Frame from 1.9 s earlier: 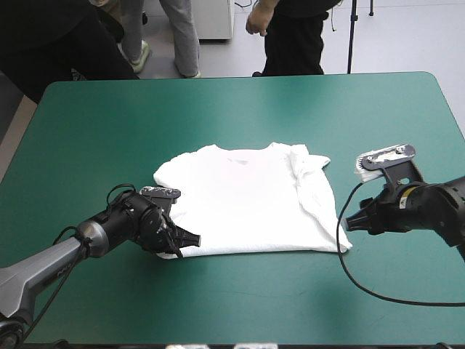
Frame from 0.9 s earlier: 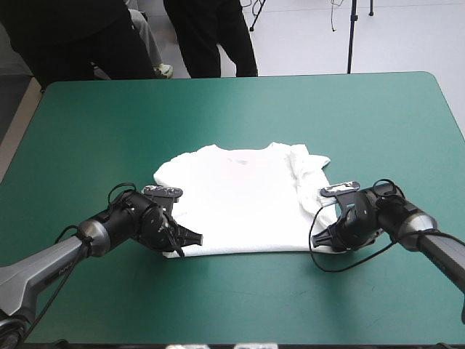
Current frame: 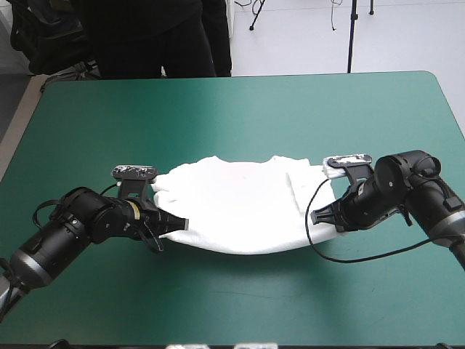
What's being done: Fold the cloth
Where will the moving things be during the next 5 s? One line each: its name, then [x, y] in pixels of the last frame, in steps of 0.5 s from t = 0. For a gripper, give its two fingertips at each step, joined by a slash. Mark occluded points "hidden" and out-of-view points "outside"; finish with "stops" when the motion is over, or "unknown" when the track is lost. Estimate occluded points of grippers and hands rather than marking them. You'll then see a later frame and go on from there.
white T-shirt: [246, 204] [245, 186] [246, 180] stops
left gripper: [166, 228]/[165, 230] [164, 194]/[163, 197] [168, 165]/[167, 168] [173, 163]/[171, 168] [180, 159]/[171, 169] [182, 155]/[167, 171] [189, 173]/[179, 187] [227, 177]/[220, 188] [241, 180]/[235, 189] [248, 181]/[243, 189] [248, 181]/[243, 189]
right gripper: [336, 225]/[338, 229] [328, 188]/[329, 191] [320, 162]/[321, 166] [312, 161]/[314, 166] [308, 157]/[312, 171] [308, 150]/[315, 173] [337, 146]/[345, 172] [370, 134]/[374, 160] [356, 142]/[349, 164] [336, 155]/[325, 174] [316, 175]/[310, 186]

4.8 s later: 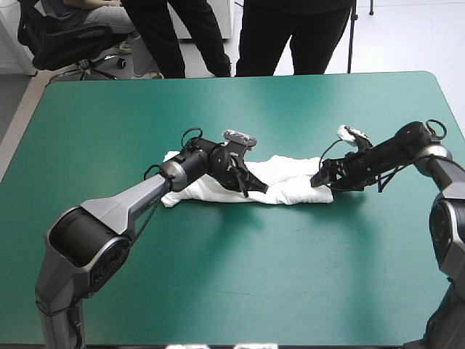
white T-shirt: [246, 181] [246, 181] [244, 177] [242, 172] [232, 169] [215, 173] [201, 179] stops
left gripper: [248, 181]/[243, 189] [248, 181]/[243, 189] [249, 181]/[244, 189] [249, 181]/[244, 189] [223, 153]/[217, 163] [192, 146]/[184, 161] [164, 145]/[156, 164] [153, 144]/[147, 165] [137, 143]/[130, 169] stops
right gripper: [320, 166]/[312, 184] [311, 181]/[308, 186] [307, 169]/[305, 173] [305, 151]/[303, 155] [286, 140]/[284, 144] [229, 148]/[227, 152] [174, 158]/[172, 162] [186, 141]/[183, 153] [252, 118]/[258, 141] [248, 162]/[245, 182] [235, 173]/[231, 182]

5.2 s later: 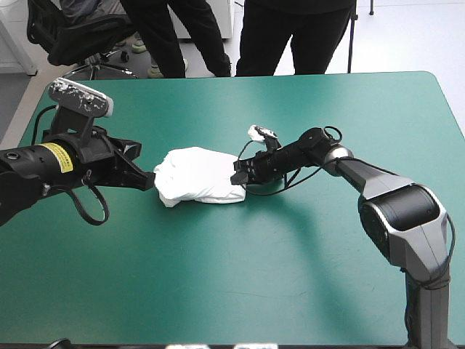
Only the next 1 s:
white T-shirt: [201, 176] [310, 177] [417, 216]
left gripper: [140, 146]/[132, 172] [141, 147]/[133, 173] [152, 152]/[141, 178]
right gripper: [233, 177]/[231, 182] [343, 180]/[343, 184] [452, 229]/[453, 234]

